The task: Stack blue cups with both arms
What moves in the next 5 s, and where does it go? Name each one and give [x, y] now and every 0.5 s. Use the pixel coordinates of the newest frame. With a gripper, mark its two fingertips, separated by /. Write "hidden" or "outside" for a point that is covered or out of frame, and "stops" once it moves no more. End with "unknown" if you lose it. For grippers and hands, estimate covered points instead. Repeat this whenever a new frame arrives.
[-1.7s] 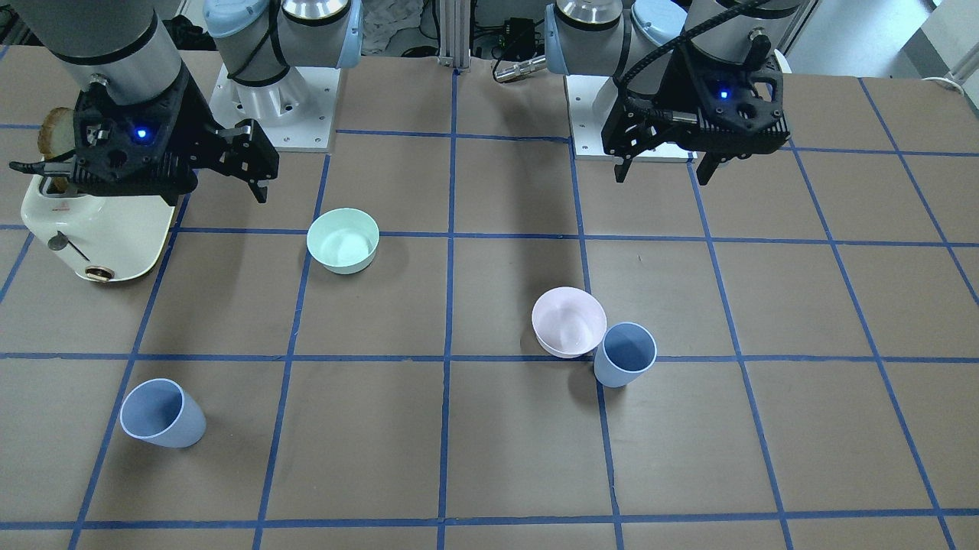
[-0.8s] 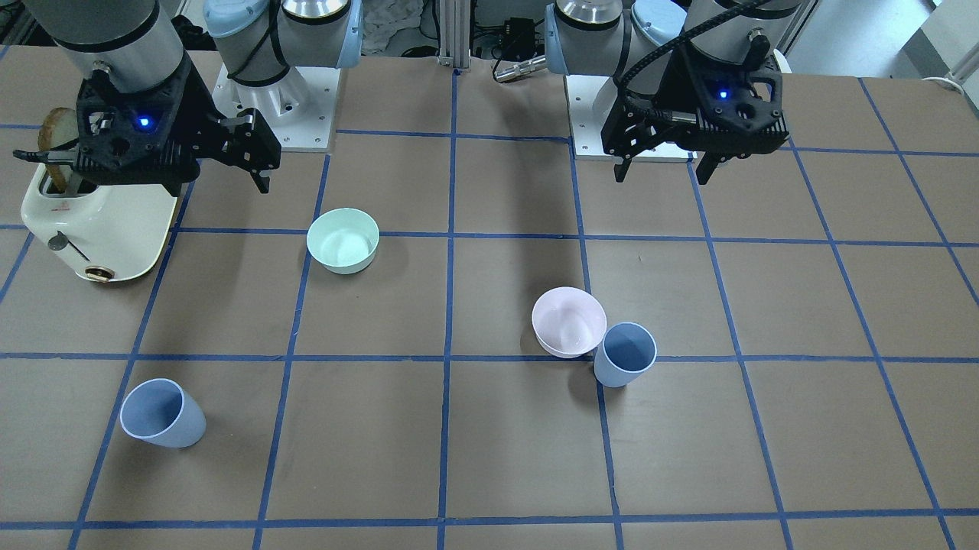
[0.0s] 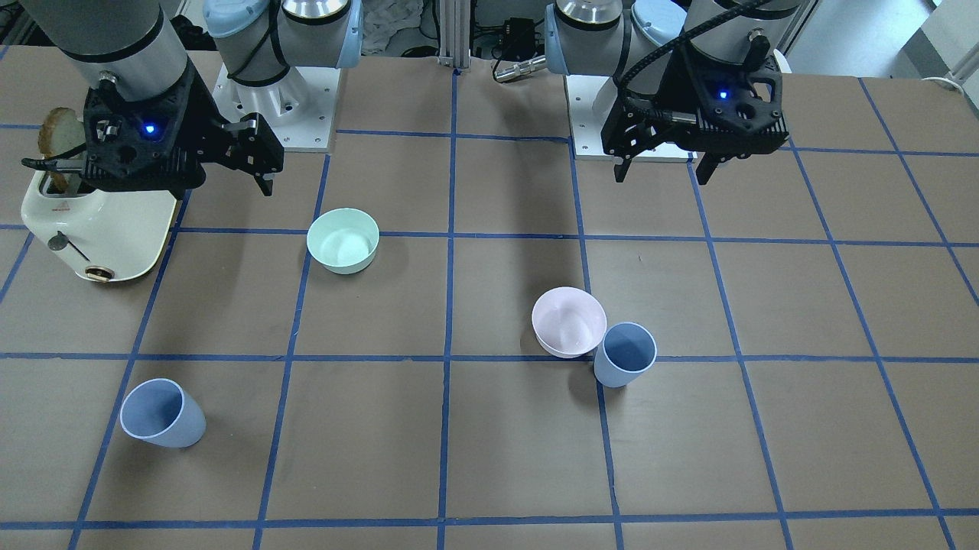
blue cup: [626, 354] [626, 354] [626, 354] [626, 354] [626, 354] [626, 354] [595, 335] [527, 291] [459, 248] [449, 221] [446, 218]
blue cup: [162, 414] [162, 414] [162, 414] [162, 414] [162, 414] [162, 414] [163, 412] [164, 408] [165, 403] [160, 389] [147, 346]
robot's left gripper: [695, 181]/[620, 178] [692, 193]/[618, 190] [671, 269]/[603, 267] [641, 339]/[580, 337] [618, 353]/[572, 350] [604, 353]/[600, 352] [603, 359]/[600, 359] [498, 329]/[495, 329] [433, 242]/[430, 243] [427, 211]/[424, 211] [437, 210]/[412, 216]
robot's right gripper: [267, 192]/[188, 195] [268, 193]/[189, 196] [269, 194]/[190, 197] [250, 236]/[172, 238] [155, 360]/[70, 374] [133, 417]/[52, 433] [138, 418]/[65, 434] [156, 405]/[90, 420] [145, 405]/[130, 408] [136, 392]/[132, 393] [116, 350]/[112, 351]

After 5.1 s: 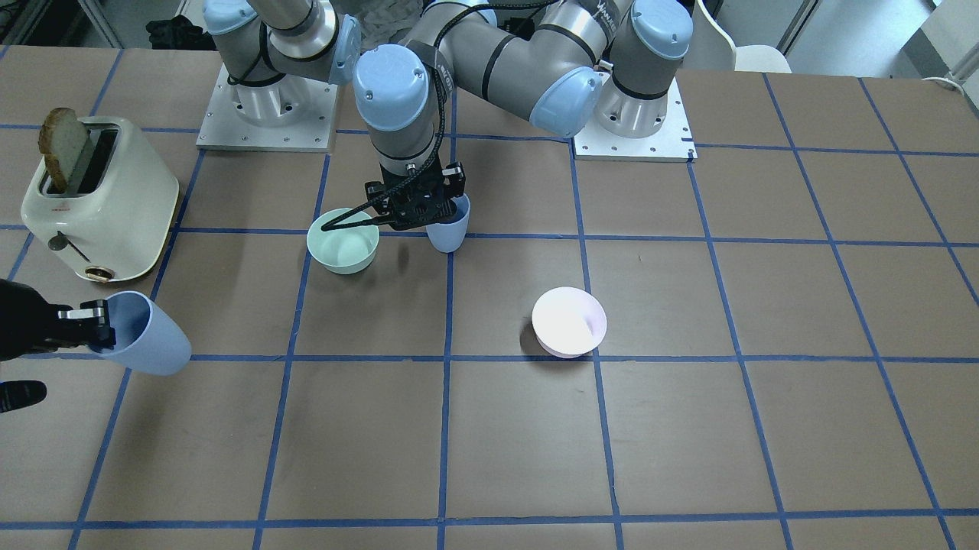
blue cup: [144, 333] [211, 285] [277, 238] [335, 210] [384, 203] [433, 196] [437, 190] [440, 186] [444, 184] [446, 191] [446, 199]
robot's left gripper: [441, 208]/[406, 216] [501, 226]/[442, 232] [635, 251]/[568, 250] [691, 212]/[616, 208] [698, 198]/[622, 196] [701, 190]/[625, 189] stops
robot's right gripper: [114, 339]/[110, 340] [151, 315]/[147, 316] [242, 256]/[239, 256] [317, 198]/[314, 198] [388, 188]/[384, 189] [408, 194]/[405, 195] [412, 192]/[409, 193] [415, 182]/[412, 182] [421, 179]/[418, 180] [419, 181]/[416, 181] [431, 180]/[404, 183]

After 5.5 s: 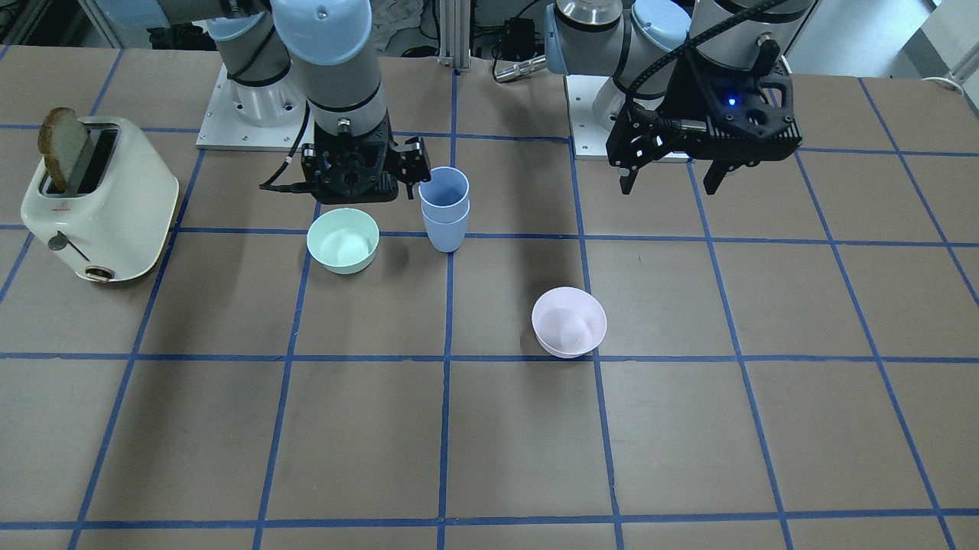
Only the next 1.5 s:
robot's right gripper: [408, 194]/[345, 198] [308, 214]/[234, 214] [240, 213]/[161, 206] [247, 195]/[168, 190]

